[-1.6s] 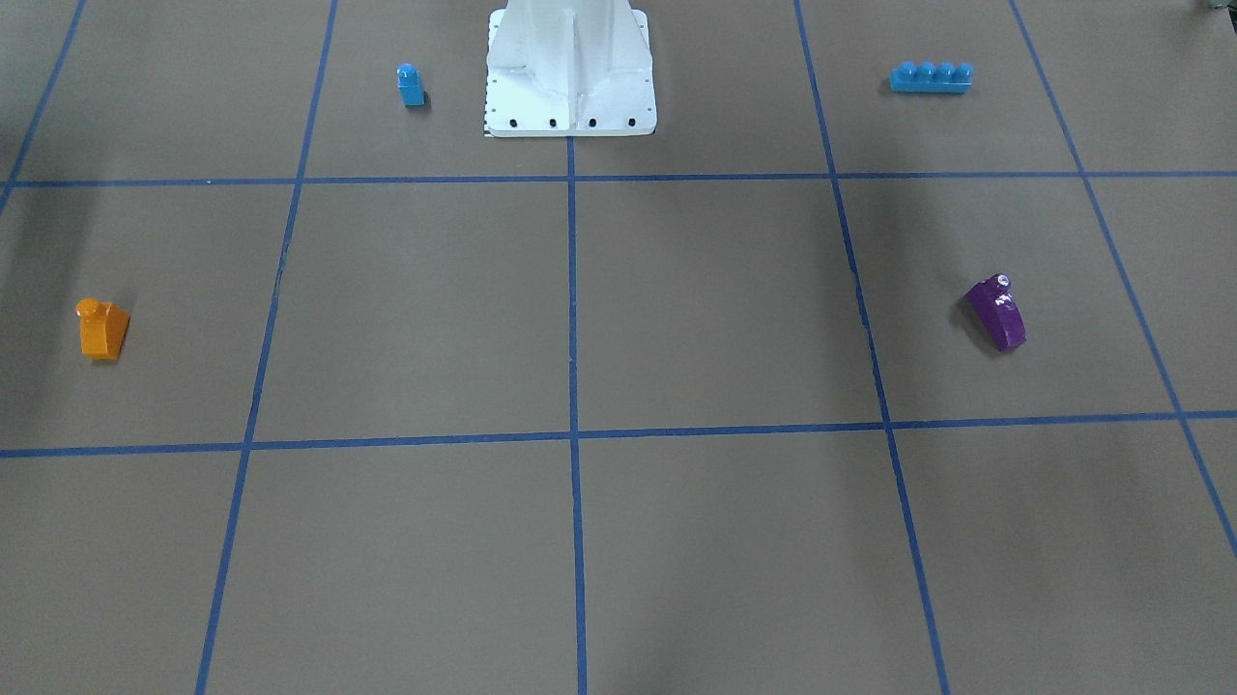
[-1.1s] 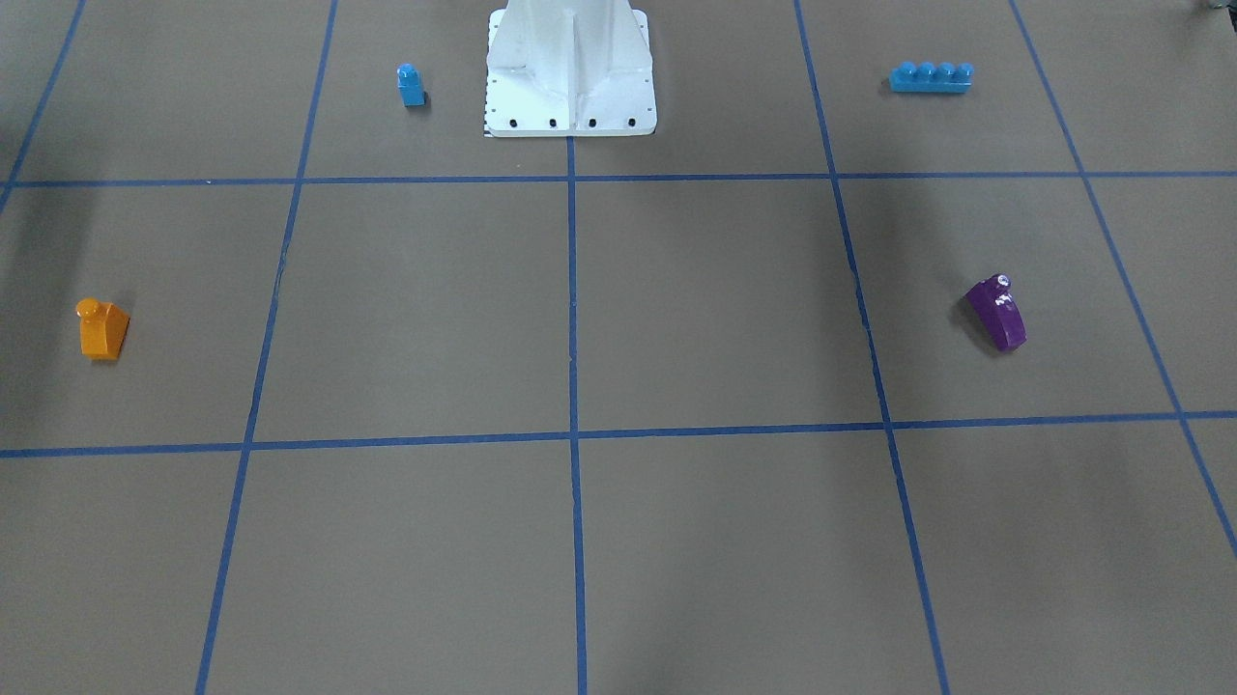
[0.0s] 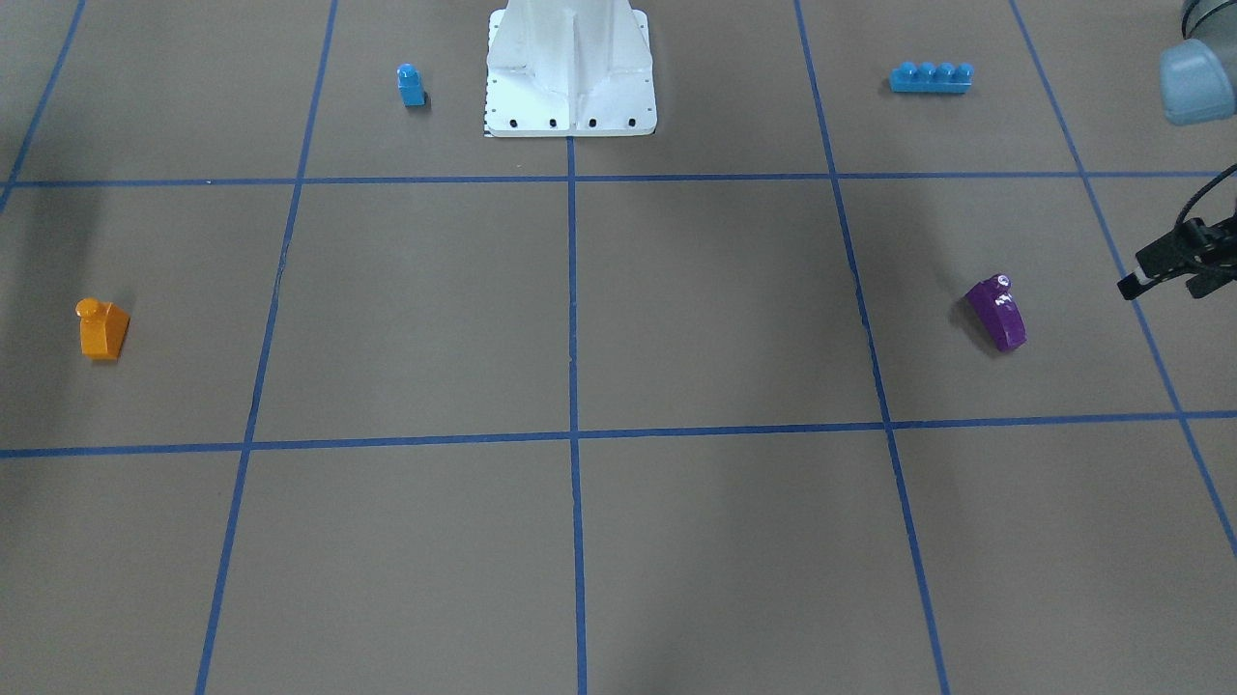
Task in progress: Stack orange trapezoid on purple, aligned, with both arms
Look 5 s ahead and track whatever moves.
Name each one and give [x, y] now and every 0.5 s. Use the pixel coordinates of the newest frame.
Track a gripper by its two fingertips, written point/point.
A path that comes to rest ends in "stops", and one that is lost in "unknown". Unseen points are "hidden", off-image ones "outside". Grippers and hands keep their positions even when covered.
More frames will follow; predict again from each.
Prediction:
purple trapezoid block: [997, 313] [997, 313] [997, 313] [998, 313] [999, 313] [972, 310] [863, 326] [736, 346] [665, 356] [626, 359] [587, 363]
robot's left gripper: [1188, 294]/[1124, 293] [1075, 312]/[1015, 323] [1027, 305]/[968, 317] [1030, 297]/[975, 310] [1011, 299]/[980, 306] [979, 294]/[957, 297] [886, 325]/[862, 327] [694, 331]/[667, 330] [602, 340]/[576, 338] [592, 346]/[567, 343] [602, 345]/[554, 340]

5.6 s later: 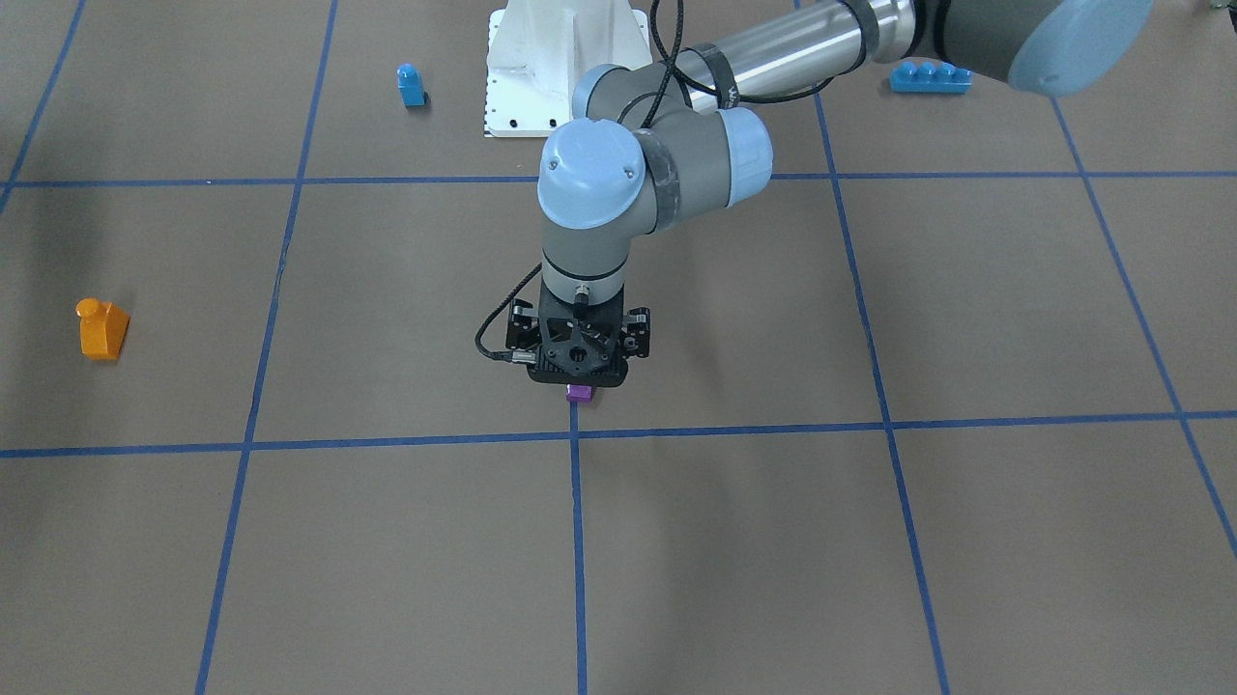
orange trapezoid block: [102, 330] [102, 330] [102, 330] [102, 330] [102, 330] [105, 330] [109, 329] [138, 329] [280, 332] [423, 334] [521, 336]
robot's left gripper: [614, 365]/[539, 359] [657, 352]/[573, 345] [696, 342]/[611, 336] [709, 344]/[624, 339] [713, 345]/[629, 340] [716, 346]/[632, 342] [718, 347]/[635, 343] [724, 348]/[641, 343] [810, 366]/[726, 357] [999, 384]/[911, 369] [1095, 381]/[1005, 363]
robot's right gripper: outside outside [76, 279]/outside [122, 307]/[48, 314] [142, 331]/[72, 340] [137, 325]/[71, 333] [126, 330]/[95, 334] [135, 326]/[109, 329] [210, 336]/[182, 337] [435, 343]/[407, 339] [544, 334]/[516, 330]

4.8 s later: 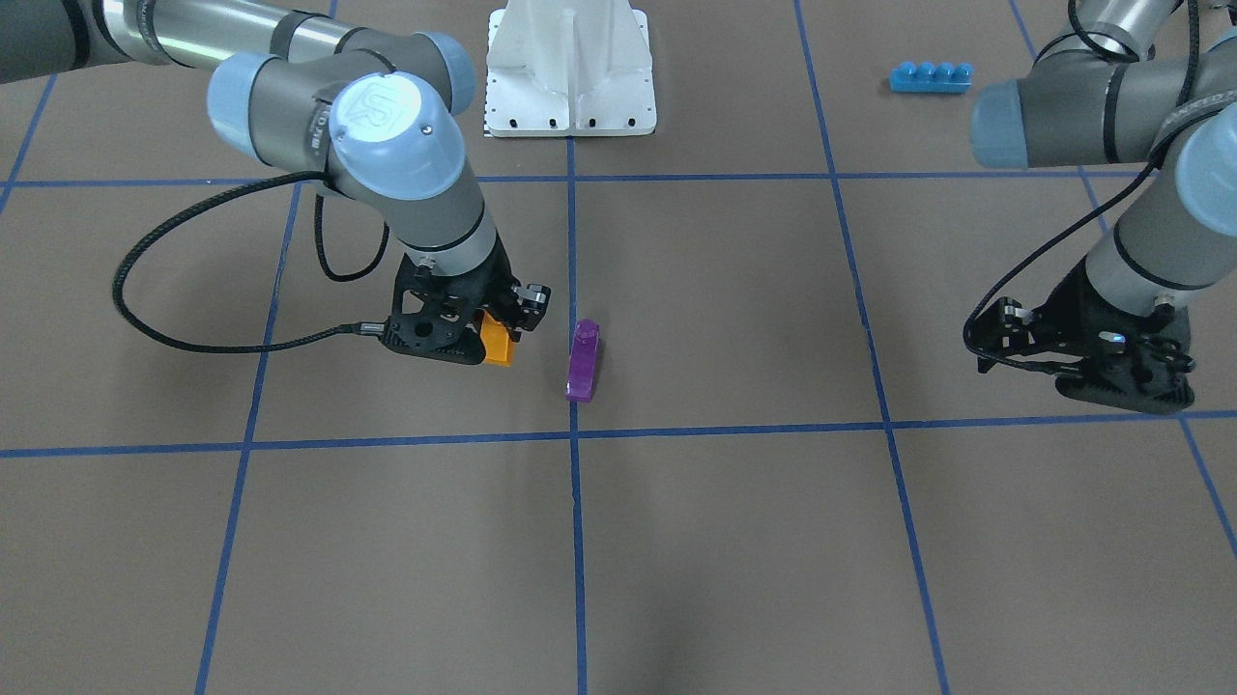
orange trapezoid block: [501, 336] [545, 336] [586, 336] [585, 335] [584, 334] [585, 336] stops
robot's left gripper: [1069, 383]/[979, 366] [1103, 379]/[1013, 361] [1105, 377]/[1016, 359] [1103, 377]/[1014, 360] [1102, 377]/[1014, 360] [1102, 378]/[1014, 360] [1102, 378]/[1014, 360] [1102, 378]/[1013, 361] [1100, 379]/[1012, 361] [1107, 380]/[1018, 362] outside/[1161, 336]
robot's right gripper: [516, 339]/[488, 334] [582, 336]/[555, 332] [603, 342]/[577, 337] [606, 340]/[580, 335] [600, 343]/[574, 338] [601, 340]/[575, 336] [604, 347]/[579, 343] [605, 351]/[580, 347] [621, 350]/[571, 343] [627, 335]/[551, 324] [390, 313]/[299, 314]

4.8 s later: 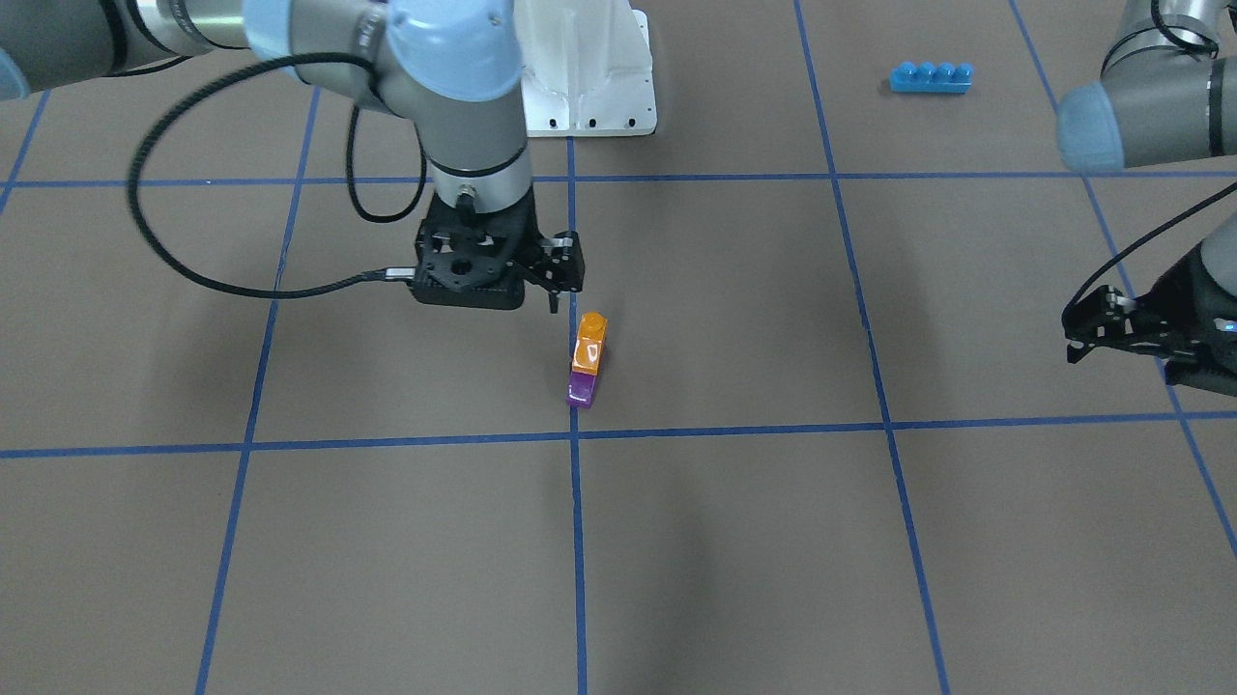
robot's left gripper: [1164, 377]/[1072, 356] outside outside outside outside outside outside stops
robot's right gripper: [544, 311]/[459, 305] [160, 332]/[58, 344] outside outside outside stops

